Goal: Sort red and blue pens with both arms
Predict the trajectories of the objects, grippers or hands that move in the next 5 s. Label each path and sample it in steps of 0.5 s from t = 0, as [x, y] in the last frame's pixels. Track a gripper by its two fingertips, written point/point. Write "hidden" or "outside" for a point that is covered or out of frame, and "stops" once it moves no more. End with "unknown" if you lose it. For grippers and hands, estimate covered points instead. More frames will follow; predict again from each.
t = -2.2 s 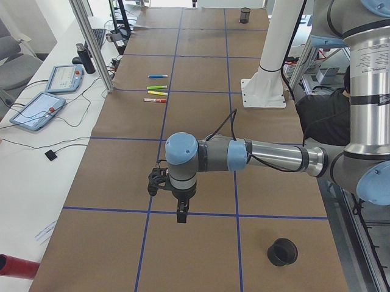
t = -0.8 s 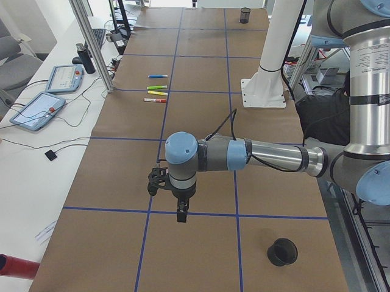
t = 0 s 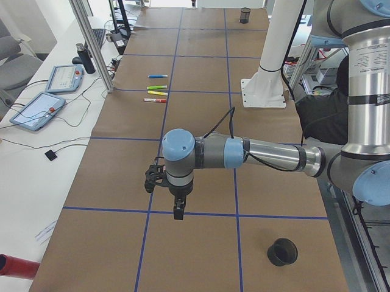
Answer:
robot's left gripper: [180, 217]/[184, 194] [177, 214]/[181, 191] [159, 193]/[165, 173] [147, 148]/[152, 133] [148, 115]/[152, 102] [150, 103]/[152, 92] [154, 101]/[157, 91] [157, 102]/[159, 94] [158, 103]/[160, 96] [159, 103]/[161, 98] [160, 103]/[161, 100]
robot's right gripper: [194, 9]/[195, 5] [193, 9]/[194, 4] [191, 8]/[192, 4] [191, 8]/[192, 4] [191, 8]/[192, 4] [190, 8]/[191, 4] [188, 8]/[188, 4] [177, 15]/[178, 11] [171, 22]/[173, 18] stops

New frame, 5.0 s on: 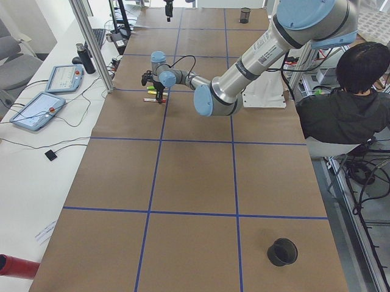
red-capped white pen: [155, 100] [152, 100] [148, 102] [139, 121] [129, 139] [121, 156] [121, 160] [122, 164] [122, 168] stops
robot's left gripper: [160, 103]/[161, 100] [160, 102]/[160, 100] [153, 103]/[153, 102] [142, 119]/[142, 117] [131, 138]/[130, 135] [130, 156]/[130, 154] [130, 162]/[130, 159] [131, 166]/[131, 163] stops
robot's right gripper: [170, 24]/[172, 20] [170, 24]/[172, 20] [166, 25]/[168, 21] [158, 34]/[161, 30] [156, 54]/[160, 48] [161, 69]/[164, 62] [162, 75]/[164, 68] [164, 77]/[164, 71] [164, 79]/[163, 73] [164, 79]/[164, 75] [164, 78]/[164, 76]

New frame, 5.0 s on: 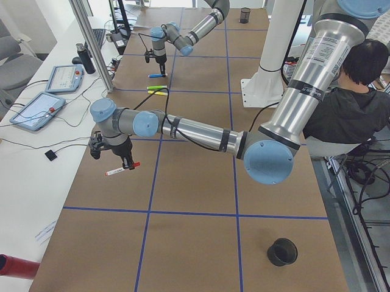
red-capped white pen: [122, 169] [125, 188] [136, 211] [165, 235] [208, 244] [242, 248] [262, 242] [283, 235] [292, 236] [294, 239] [291, 243]
blue pen: [158, 75] [155, 63] [154, 51] [156, 39] [161, 29] [166, 22] [171, 19] [175, 16] [177, 14] [180, 12] [183, 10]
robot's left gripper: [132, 169]/[132, 166] [132, 179]/[132, 176] [145, 213]/[145, 209] [189, 245]/[187, 241] [228, 250]/[225, 246] [254, 239]/[250, 236] [279, 229]/[274, 226] [293, 224]/[289, 221] [300, 228]/[296, 225] [302, 232]/[298, 229] [298, 239]/[294, 236]
robot's right gripper: [164, 78]/[164, 76] [161, 68]/[161, 66] [161, 54]/[160, 52] [162, 38]/[162, 36] [168, 29]/[167, 28] [174, 23]/[173, 22] [181, 18]/[180, 17] [183, 16]/[183, 15] [185, 16]/[184, 15] [187, 15]/[187, 14] [191, 13]/[190, 11]

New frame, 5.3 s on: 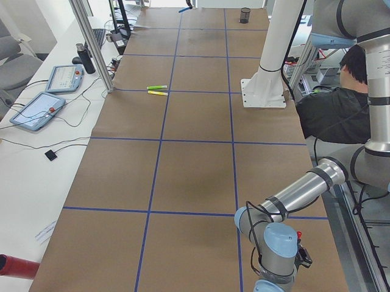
blue pen: [185, 9] [189, 6] [193, 2] [206, 2] [217, 1] [226, 1] [236, 1] [242, 1] [244, 3] [245, 5] [245, 9]
robot's left gripper: [298, 240]/[294, 237] [302, 245]/[286, 234] [286, 251]/[265, 232] [246, 248]/[229, 225] [214, 243]/[201, 218] [201, 234]/[190, 209] [194, 229]/[184, 205] [191, 227]/[181, 202] [189, 224]/[180, 199] stops
robot's right gripper: [192, 12]/[192, 11] [195, 10]/[194, 9] [201, 4]/[200, 2] [213, 2]/[213, 2] [226, 0]/outside outside outside outside [251, 2]/[251, 2] stops

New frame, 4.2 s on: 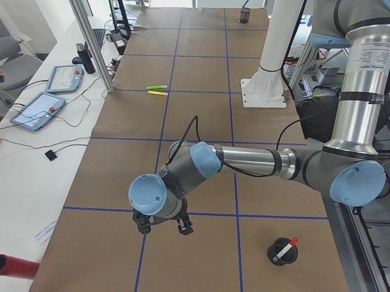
blue pen: [246, 3] [245, 7] [245, 11] [245, 13] stops
robot's left gripper: [189, 224]/[180, 199] [188, 222]/[180, 197] [188, 222]/[179, 197] [185, 220]/[177, 195] [180, 217]/[172, 193] [169, 223]/[163, 199] [159, 223]/[155, 199] [159, 216]/[156, 194] [163, 219]/[161, 197] [156, 211]/[155, 189] [155, 207]/[156, 186]
robot's right gripper: [251, 2]/[252, 2] [251, 3]/[252, 2] [249, 3]/[251, 2] [242, 3]/outside [227, 3]/outside [212, 3]/outside [199, 4]/[202, 0] [192, 4]/[195, 1] [185, 5]/[188, 1] stops

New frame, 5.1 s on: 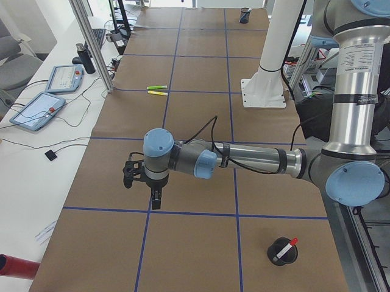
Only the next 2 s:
robot's right gripper: [184, 5]/[186, 2] [185, 6]/[187, 2] [188, 6]/[190, 3] [192, 7]/[194, 3] [192, 7]/[194, 3]

